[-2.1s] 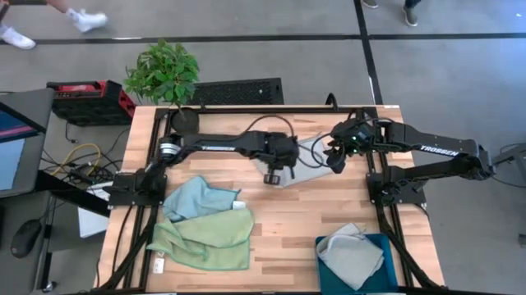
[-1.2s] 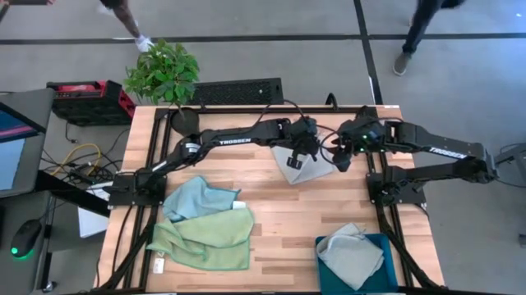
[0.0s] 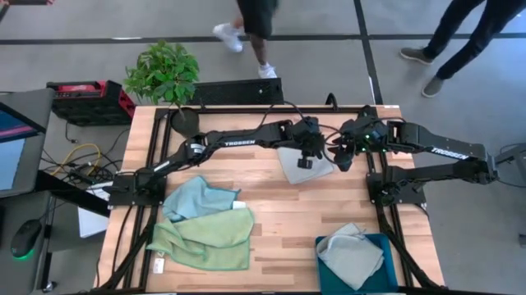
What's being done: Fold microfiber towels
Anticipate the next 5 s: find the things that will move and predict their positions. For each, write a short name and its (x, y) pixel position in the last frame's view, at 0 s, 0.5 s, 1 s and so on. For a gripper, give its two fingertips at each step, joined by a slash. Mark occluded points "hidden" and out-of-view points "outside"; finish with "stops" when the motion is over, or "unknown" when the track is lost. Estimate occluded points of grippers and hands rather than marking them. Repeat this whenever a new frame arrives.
light gray towel: (306, 158) (306, 158) (306, 158) (306, 158) (306, 158) (306, 158) (306, 158) (307, 159) (316, 177) (331, 208) (338, 235)
robot's left gripper: (321, 143)/(320, 149) (318, 141)/(317, 148) (301, 139)/(301, 146) (290, 143)/(292, 151) (284, 148)/(286, 156) (283, 148)/(284, 156) (281, 150)/(283, 158) (281, 158)/(283, 166) (266, 177)/(269, 184) (259, 194)/(262, 202) (257, 201)/(260, 210)
robot's right gripper: (328, 150)/(332, 142) (331, 153)/(335, 144) (330, 175)/(329, 164) (324, 184)/(322, 173) (316, 184)/(313, 174) (314, 181)/(311, 172) (313, 179)/(312, 172) (314, 173)/(314, 173) (324, 180)/(324, 180) (338, 211)/(338, 210) (353, 243)/(353, 243)

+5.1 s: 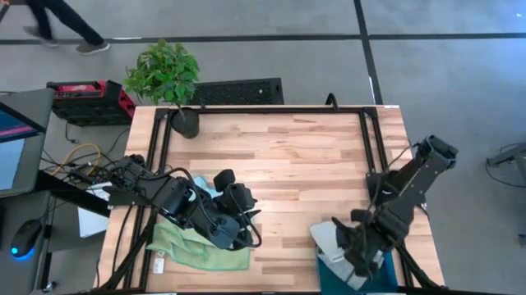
light gray towel: (339, 240) (341, 252) (343, 258) (344, 261) stops
green towel: (207, 239) (207, 239) (207, 239) (207, 239) (207, 239) (207, 239) (207, 239) (207, 239) (207, 239) (214, 239) (226, 238)
robot's left gripper: (257, 202)/(260, 210) (257, 202)/(260, 210) (257, 204)/(259, 212) (257, 204)/(259, 212) (250, 206)/(252, 215) (229, 239)/(232, 246) (229, 252)/(230, 259) (240, 241)/(241, 247) (238, 234)/(239, 240) (238, 233)/(238, 233) (261, 218)/(261, 218)
robot's right gripper: (356, 250)/(356, 249) (354, 273)/(354, 272) (352, 280)/(352, 279) (356, 283)/(355, 275) (355, 266)/(354, 254) (334, 234)/(334, 223) (329, 221)/(326, 209) stops

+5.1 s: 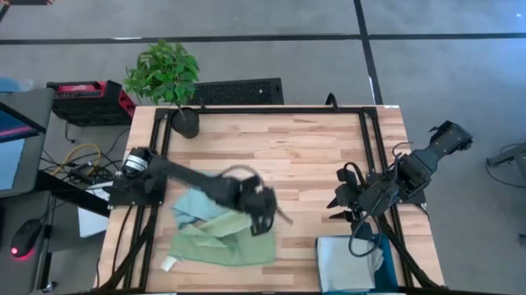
green towel: (228, 238) (263, 211) (275, 197) (275, 196) (275, 194) (274, 195) (273, 197) (275, 200) (278, 209) (270, 213) (259, 214)
light blue towel: (208, 204) (238, 194) (249, 186) stops
robot's left gripper: (266, 209)/(266, 209) (280, 160)/(280, 160) (279, 160)/(279, 160) (283, 159)/(283, 159) (282, 162)/(282, 162) (282, 165)/(282, 165) (283, 171)/(283, 171) (289, 178)/(289, 178) (291, 190)/(291, 190) (284, 194)/(284, 194) (266, 203)/(266, 203)
robot's right gripper: (331, 218)/(328, 207) (332, 217)/(329, 206) (316, 185)/(317, 174) (300, 175)/(302, 165) (295, 166)/(298, 156) (299, 167)/(302, 157) (300, 164)/(304, 155) (299, 165)/(302, 156) (290, 183)/(290, 173) (289, 199)/(286, 189) (277, 188)/(275, 178)

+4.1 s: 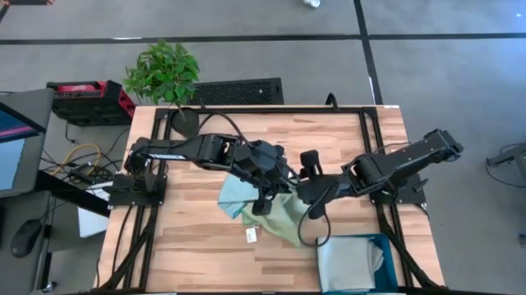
green towel: (279, 211) (268, 213) (257, 215) (247, 216) (249, 209) (251, 206) (250, 204) (250, 202) (254, 196) (253, 190) (262, 184)
robot's left gripper: (291, 192)/(291, 192) (282, 195)/(282, 195) (261, 201)/(261, 201) (241, 194)/(241, 194) (241, 187)/(241, 187) (241, 184)/(241, 184) (242, 182)/(242, 182) (244, 179)/(244, 179) (247, 170)/(247, 170) (244, 164)/(244, 164) (236, 166)/(236, 166)
robot's right gripper: (290, 188)/(289, 177) (287, 198)/(283, 188) (277, 188)/(274, 177) (269, 196)/(265, 185) (264, 200)/(259, 189) (274, 207)/(268, 197) (278, 213)/(272, 203) (270, 210)/(265, 199) (268, 220)/(264, 210) (269, 210)/(267, 206) (290, 195)/(290, 195)

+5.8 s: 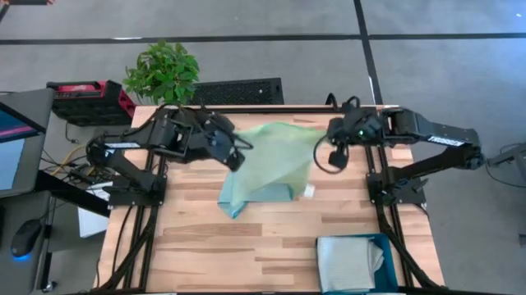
green towel: (274, 159) (275, 161) (277, 163) (277, 169) (275, 176) (275, 178) (275, 177) (275, 174) stops
robot's left gripper: (237, 135)/(237, 135) (237, 101)/(237, 101) (240, 147)/(240, 147) (241, 185)/(241, 185) (241, 207)/(241, 207) (240, 209)/(240, 209) (241, 204)/(241, 204) (239, 187)/(239, 187) (238, 178)/(238, 178) (238, 170)/(238, 170) (232, 166)/(232, 166)
robot's right gripper: (321, 136)/(321, 136) (326, 103)/(326, 103) (327, 151)/(327, 150) (326, 183)/(326, 182) (325, 201)/(325, 200) (322, 202)/(322, 201) (318, 195)/(318, 194) (314, 175)/(314, 175) (310, 158)/(311, 158) (313, 160)/(314, 159) (310, 156)/(310, 155)

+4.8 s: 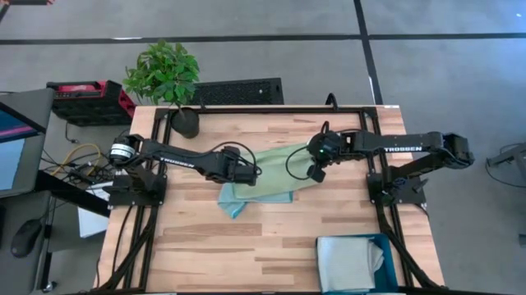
robot's left gripper: (234, 167)/(234, 167) (231, 165)/(232, 166) (227, 162)/(234, 164) (235, 173)/(242, 178) (242, 182)/(245, 190) (242, 188)/(243, 196) (244, 188)/(245, 196) (240, 189)/(241, 196) (240, 189)/(240, 193) (239, 192)/(239, 192) (251, 179)/(251, 179)

